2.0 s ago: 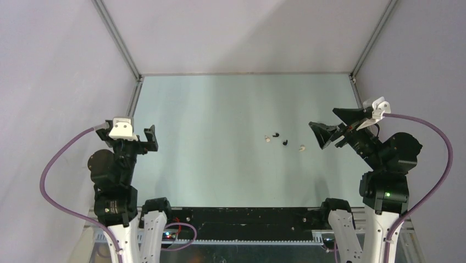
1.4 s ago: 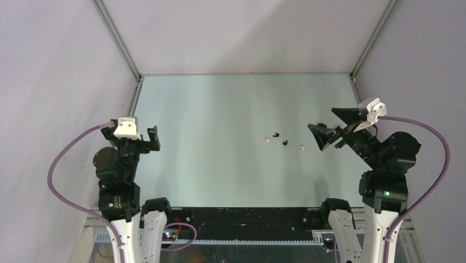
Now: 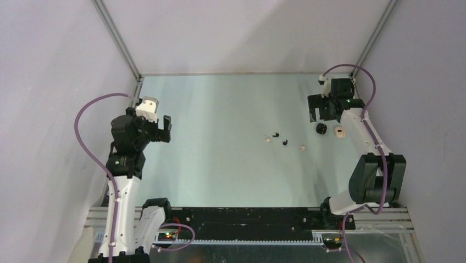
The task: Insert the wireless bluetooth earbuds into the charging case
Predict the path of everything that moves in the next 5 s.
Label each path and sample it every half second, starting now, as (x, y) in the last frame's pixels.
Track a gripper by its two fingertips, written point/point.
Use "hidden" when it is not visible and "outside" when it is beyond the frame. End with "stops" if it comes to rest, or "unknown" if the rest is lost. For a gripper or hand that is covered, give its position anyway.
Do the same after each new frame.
black earbud charging case: (321, 129) (321, 129) (321, 129) (321, 129) (320, 129) (320, 129) hidden hidden hidden (242, 162) (242, 162)
robot's left gripper: (147, 119)/(170, 124) (147, 119)/(170, 124) (147, 119)/(170, 124) (147, 119)/(170, 124) (148, 120)/(171, 125) (151, 120)/(174, 126) (183, 109)/(201, 121) stops
robot's right gripper: (312, 118)/(332, 115) (313, 126)/(331, 125) (315, 126)/(332, 126) (314, 129)/(329, 130) (315, 130)/(326, 130) (307, 128)/(317, 127) (264, 118)/(272, 110) (243, 161)/(245, 151) (242, 172)/(244, 156) (245, 158)/(251, 146) (243, 161)/(249, 152)

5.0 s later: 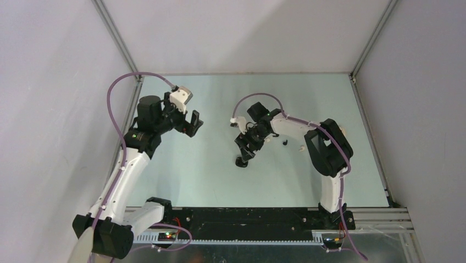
robot's left gripper: (185, 109)/(203, 122) (185, 110)/(203, 122) (186, 110)/(203, 122) (187, 110)/(204, 122) (189, 110)/(205, 123) (194, 113)/(210, 126) (195, 115)/(211, 128) (193, 114)/(208, 129) (193, 114)/(208, 129) (193, 114)/(208, 129) (210, 120)/(222, 130)
robot's right gripper: (243, 161)/(250, 152) (243, 162)/(248, 154) (240, 162)/(245, 156) (239, 167)/(242, 162) (242, 168)/(243, 166) (245, 165)/(247, 162) (254, 166)/(249, 147) (247, 173)/(235, 156) (243, 174)/(231, 161) (242, 173)/(235, 164) (245, 146)/(243, 133)

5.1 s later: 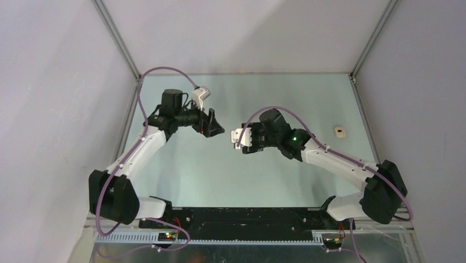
black earbud charging case: hidden hidden hidden hidden (238, 129) (239, 112) (238, 137) (221, 189) (209, 205) (205, 209) (205, 209)
robot's left gripper: (213, 121)/(224, 130) (231, 120)/(240, 127) (236, 124)/(243, 129) (240, 127)/(242, 128) (239, 127)/(241, 129) (238, 109)/(240, 112) (242, 112)/(244, 114) (232, 115)/(238, 121) (185, 114)/(200, 124) (157, 110)/(176, 116) (157, 111)/(175, 117)
robot's right gripper: (245, 143)/(245, 130) (244, 127)/(247, 115) (241, 132)/(244, 119) (239, 134)/(242, 121) (243, 140)/(249, 119) (250, 125)/(251, 112) (249, 121)/(246, 114) (252, 129)/(255, 118) (238, 183)/(233, 162) (213, 201)/(206, 180) (212, 215)/(209, 193)

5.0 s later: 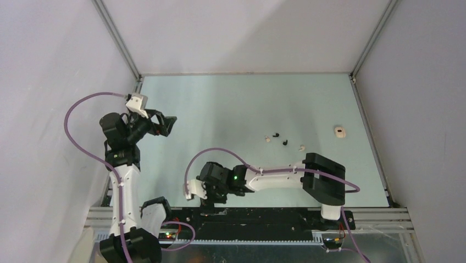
black earbud charging case: (205, 209) hidden hidden hidden hidden hidden hidden (223, 128) stops
robot's left gripper: (156, 110)/(175, 117) (157, 111)/(176, 117) (157, 111)/(176, 117) (157, 111)/(176, 117) (158, 111)/(177, 118) (174, 114)/(189, 123) (208, 113)/(214, 123) (228, 145)/(226, 153) (196, 123)/(198, 130) (179, 114)/(192, 118) (177, 107)/(190, 109)
robot's right gripper: (212, 213)/(209, 192) (208, 218)/(208, 196) (207, 218)/(208, 198) (207, 216)/(207, 200) (206, 212)/(206, 200) (219, 171)/(219, 158) (243, 156)/(243, 144) (249, 147)/(250, 136) (223, 113)/(233, 96) (219, 129)/(231, 118) (218, 133)/(229, 122)

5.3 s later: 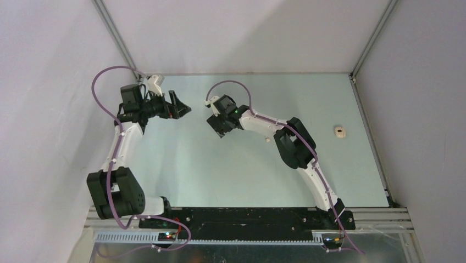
robot's left gripper: (176, 107)/(190, 108) (176, 106)/(190, 107) (176, 106)/(190, 108) (177, 106)/(191, 108) (206, 116)/(215, 123) (235, 132)/(237, 143) (247, 152)/(246, 163) (246, 158)/(245, 165) stops
robot's right gripper: (220, 133)/(231, 123) (217, 131)/(228, 122) (220, 132)/(230, 125) (225, 133)/(233, 126) (250, 127)/(254, 114) (266, 152)/(264, 138) (257, 156)/(255, 143) (252, 158)/(249, 145) (249, 159)/(247, 146) stops

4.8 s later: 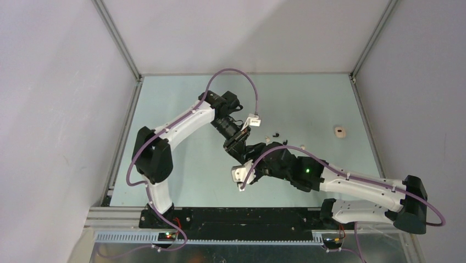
black earbud charging case: hidden hidden (235, 115) (237, 121) (241, 133) (244, 139) (247, 140) (248, 141) stops
robot's left gripper: (245, 161)/(245, 163) (246, 161)/(245, 163) (241, 137)/(241, 141) (239, 126)/(241, 130) (244, 139)/(244, 143) (248, 143)/(248, 148) (249, 145)/(249, 149) (249, 147)/(249, 152) (248, 151)/(248, 155) stops
robot's right gripper: (249, 160)/(246, 148) (253, 163)/(249, 141) (260, 141)/(266, 115) (259, 117)/(265, 99) (251, 136)/(253, 115) (246, 141)/(248, 120) (253, 133)/(259, 112) (257, 134)/(260, 112) (248, 142)/(251, 120) (248, 139)/(253, 117) (262, 138)/(264, 115)

